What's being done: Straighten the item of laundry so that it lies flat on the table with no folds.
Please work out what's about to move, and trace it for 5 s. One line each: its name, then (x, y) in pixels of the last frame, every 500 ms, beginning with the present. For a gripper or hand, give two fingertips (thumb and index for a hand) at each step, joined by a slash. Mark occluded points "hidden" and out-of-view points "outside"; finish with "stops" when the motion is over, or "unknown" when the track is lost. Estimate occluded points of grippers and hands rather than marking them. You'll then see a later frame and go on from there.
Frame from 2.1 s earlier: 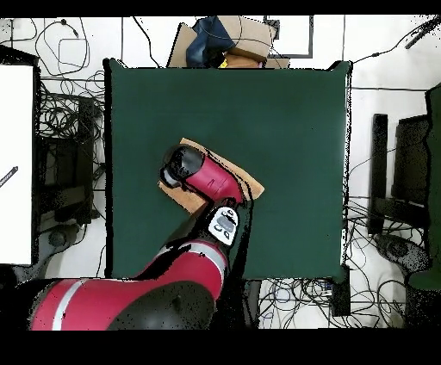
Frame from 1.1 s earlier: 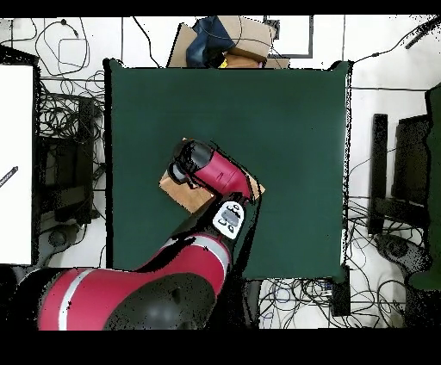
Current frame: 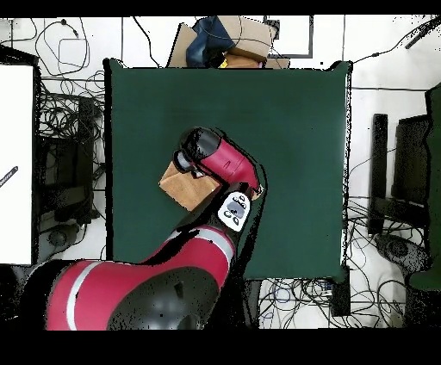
tan towel: (209, 186) (209, 186) (209, 186) (209, 186) (209, 186) (209, 186) (209, 186) (209, 186) (209, 186) (208, 185) (203, 176)
gripper: (197, 168)/(197, 168) (195, 166)/(195, 167) (193, 160)/(198, 171) (193, 160)/(198, 171) (193, 158)/(199, 169) (193, 158)/(199, 169) (196, 160)/(196, 161) (196, 160)/(196, 160) (196, 160)/(196, 160) (194, 160)/(194, 160) (182, 157)/(182, 157)

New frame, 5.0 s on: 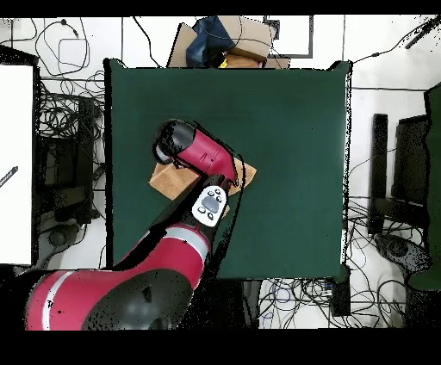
human hand: outside outside outside outside outside outside (381, 32)/(369, 43) (386, 30)/(379, 39) (389, 29)/(385, 37) outside outside
gripper: (182, 157)/(182, 157) (175, 153)/(175, 153) (178, 153)/(181, 159) (179, 154)/(183, 166) (180, 158)/(184, 170) (183, 157)/(187, 169) (184, 159)/(186, 165) (184, 162)/(184, 162) (184, 162)/(184, 162) (177, 164)/(177, 164) (170, 166)/(170, 166)

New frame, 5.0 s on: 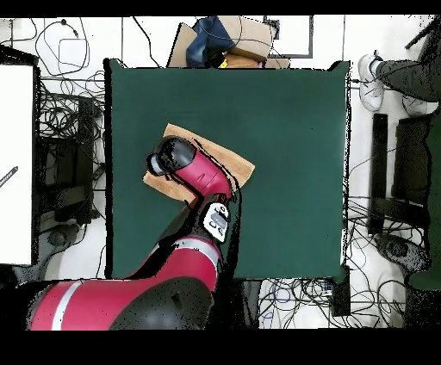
tan towel: (197, 172) (197, 172) (197, 172) (196, 172) (195, 172) (194, 171) (191, 170) (189, 170) (185, 171) stops
gripper: (170, 166)/(170, 166) (170, 167)/(170, 168) (167, 167)/(167, 167) (159, 170)/(159, 170) (158, 171)/(158, 171) (155, 169)/(155, 169) (151, 173)/(151, 173) (145, 175)/(145, 175) (140, 178)/(140, 178) (134, 175)/(138, 187) (132, 175)/(136, 189)

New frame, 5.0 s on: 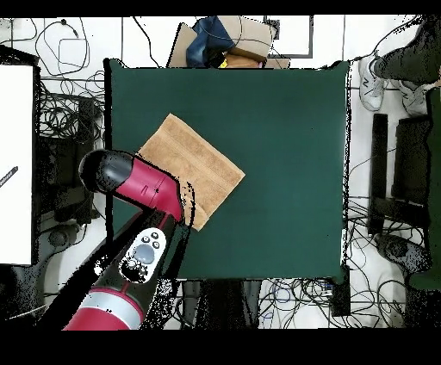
gripper: (132, 175)/(136, 189) (144, 167)/(146, 180) (176, 163)/(177, 176) (183, 165)/(184, 178) (183, 168)/(184, 181) (183, 168)/(184, 180) (183, 168)/(185, 180) (183, 168)/(187, 179) stops

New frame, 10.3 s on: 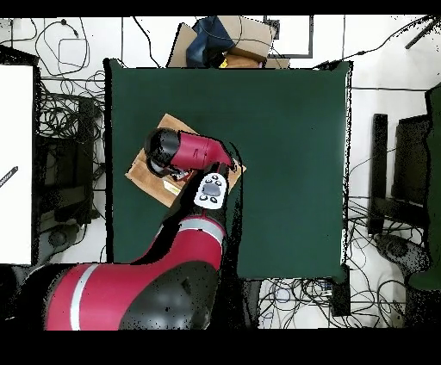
gripper: (178, 167)/(185, 177) (162, 160)/(168, 172) (157, 150)/(163, 162) (158, 153)/(164, 165) (157, 151)/(161, 162) (153, 146)/(157, 158) (145, 133)/(149, 145) (145, 134)/(150, 146) (141, 141)/(145, 153) (125, 149)/(130, 162) (130, 147)/(134, 159)

